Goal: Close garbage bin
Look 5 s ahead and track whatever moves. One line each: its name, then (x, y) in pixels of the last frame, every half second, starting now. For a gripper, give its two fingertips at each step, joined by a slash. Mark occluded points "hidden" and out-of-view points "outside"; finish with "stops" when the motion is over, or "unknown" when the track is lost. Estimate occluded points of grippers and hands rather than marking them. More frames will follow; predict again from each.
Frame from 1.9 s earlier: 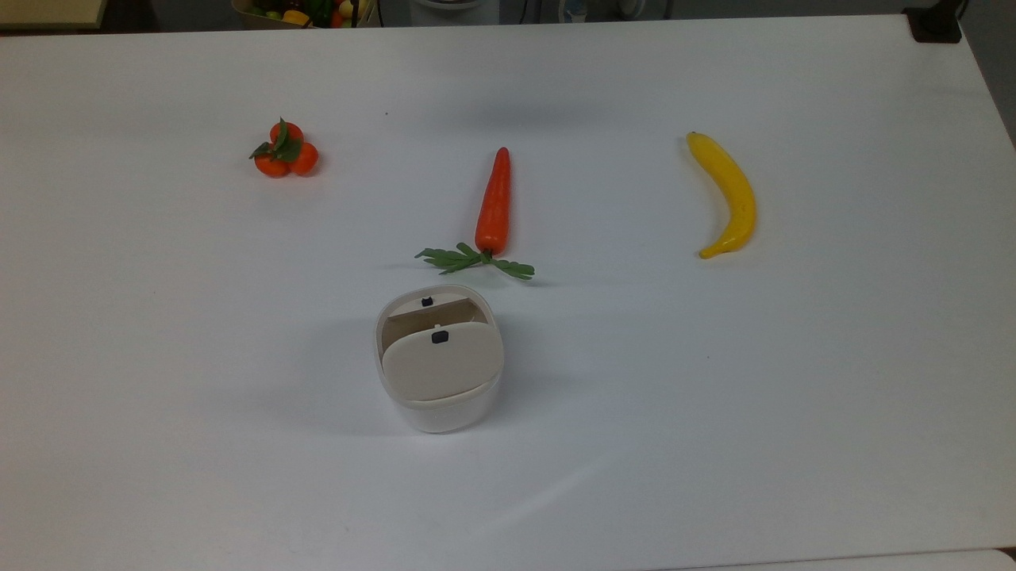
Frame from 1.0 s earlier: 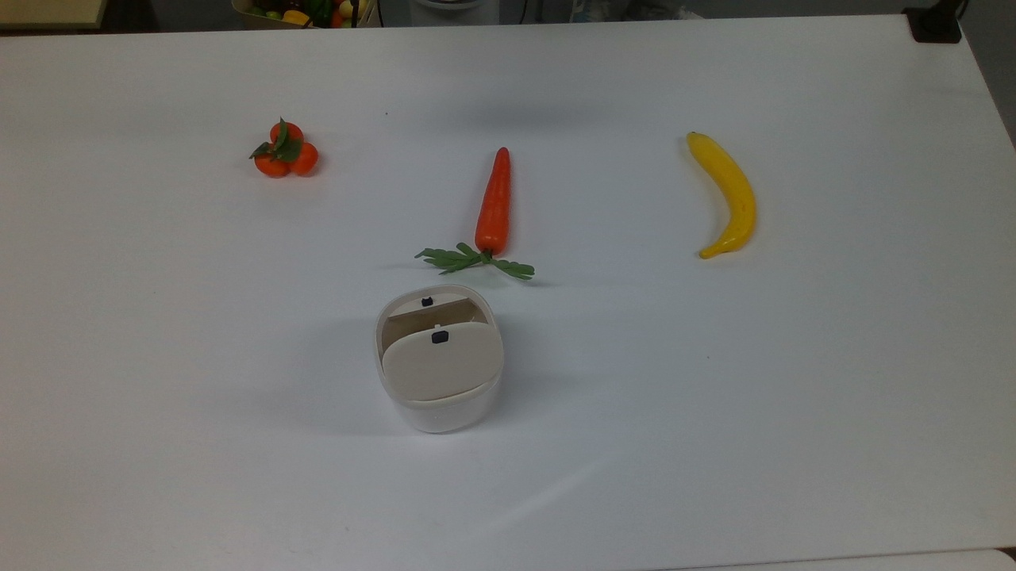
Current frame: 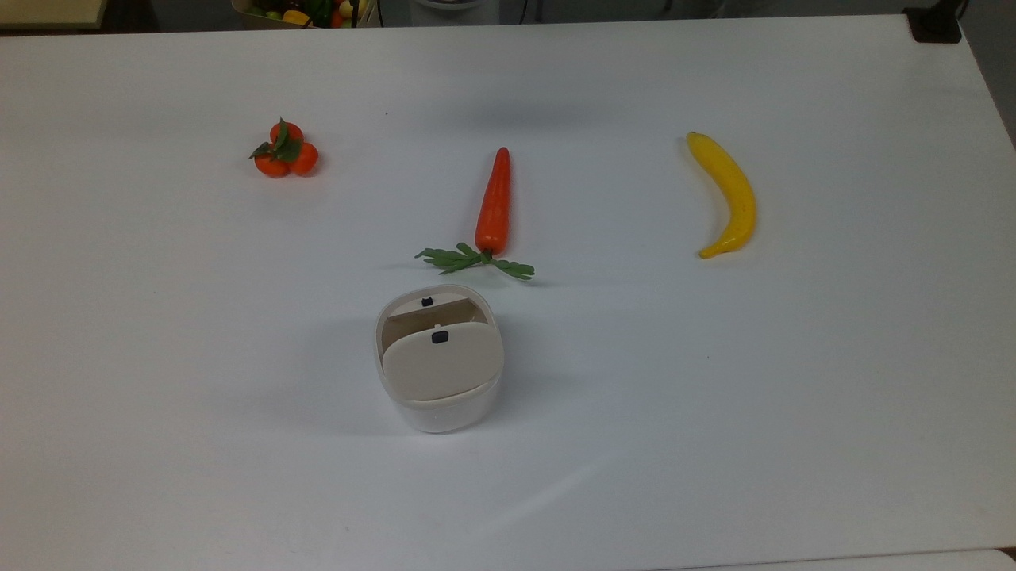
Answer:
gripper: (356, 2)/outside (353, 9)/(443, 2) (370, 27)/(434, 22) (410, 36)/(411, 36) (410, 75)/(411, 75) (405, 138)/(406, 137) (392, 230)/(393, 230) (409, 297)/(410, 297) (424, 348)/(425, 348) (424, 356)/(425, 356) (421, 357)/(421, 357)

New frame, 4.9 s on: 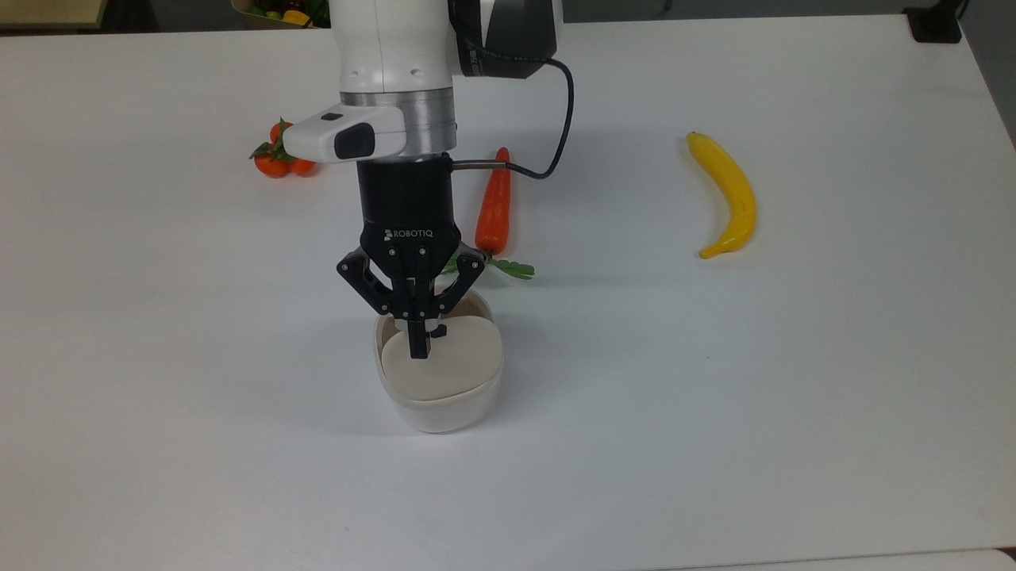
gripper: (421, 357)/(422, 357) (418, 342)/(419, 342) (421, 325)/(422, 325) (425, 322)/(426, 322) (431, 322)/(432, 322) (431, 323)/(432, 323) (429, 321)/(430, 321) (409, 243)/(423, 243) (374, 98)/(457, 100) (390, 5)/(479, 6) (401, 11)/(491, 5)

